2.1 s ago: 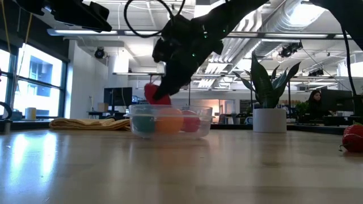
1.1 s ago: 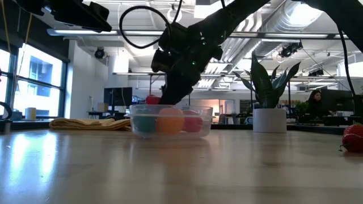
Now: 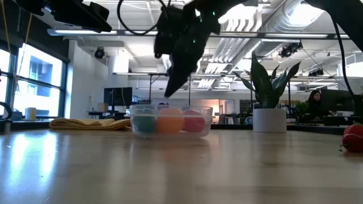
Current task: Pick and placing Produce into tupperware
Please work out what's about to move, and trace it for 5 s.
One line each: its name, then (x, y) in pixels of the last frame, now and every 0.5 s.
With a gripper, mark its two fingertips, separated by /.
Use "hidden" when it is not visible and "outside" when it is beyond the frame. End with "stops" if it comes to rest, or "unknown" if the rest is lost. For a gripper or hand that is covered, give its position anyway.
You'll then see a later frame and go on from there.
red strawberry: (355, 135) (355, 135) (355, 135) (355, 135) (355, 135) (355, 135) (355, 135) (355, 135) (355, 135) (355, 135) (334, 111)
robot's right gripper: (169, 91)/(167, 96) (204, 30)/(205, 38) (275, 25)/(279, 33) (328, 90)/(333, 97) (336, 114)/(344, 120) (348, 142)/(352, 143) (359, 147)/(362, 146) outside outside outside (345, 128)/(345, 128)

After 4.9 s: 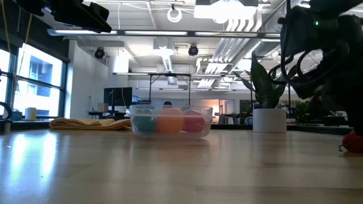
red strawberry: (356, 133) (273, 54) (212, 33) (202, 70) (193, 103) (192, 122) (193, 123) (194, 124) (195, 125) stops
robot's right gripper: (361, 142)/(362, 141) (271, 61)/(273, 66) (204, 34)/(205, 40) (190, 84)/(190, 88) (191, 104)/(191, 107) (190, 111)/(189, 114) (194, 116)/(193, 118) (193, 116)/(193, 118) (206, 100)/(205, 103) (266, 81)/(263, 83) (305, 73)/(304, 85)

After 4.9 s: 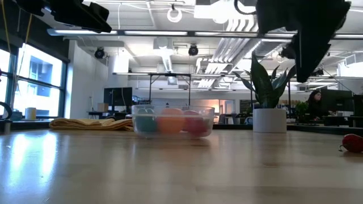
robot's right gripper: (303, 72)/(300, 83) (318, 100)/(320, 110) (336, 111)/(329, 116) outside/(343, 115) outside/(348, 146) outside/(337, 150) outside/(332, 149) outside/(334, 150) (357, 155)/(337, 151) (353, 154)/(333, 150) (347, 153)/(334, 150)

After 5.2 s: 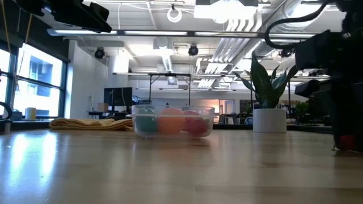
dark red chili pepper: (349, 143) (255, 31) (207, 43) (197, 85) (194, 107) (198, 118) (200, 125) (201, 127) stops
robot's right gripper: (347, 151)/(333, 149) (252, 46)/(248, 48) (197, 52)/(196, 54) (194, 90)/(193, 91) (188, 112)/(187, 113) (195, 118)/(194, 118) (195, 118)/(193, 118) (203, 95)/(201, 98) (273, 69)/(271, 74) (359, 105)/(361, 108) outside

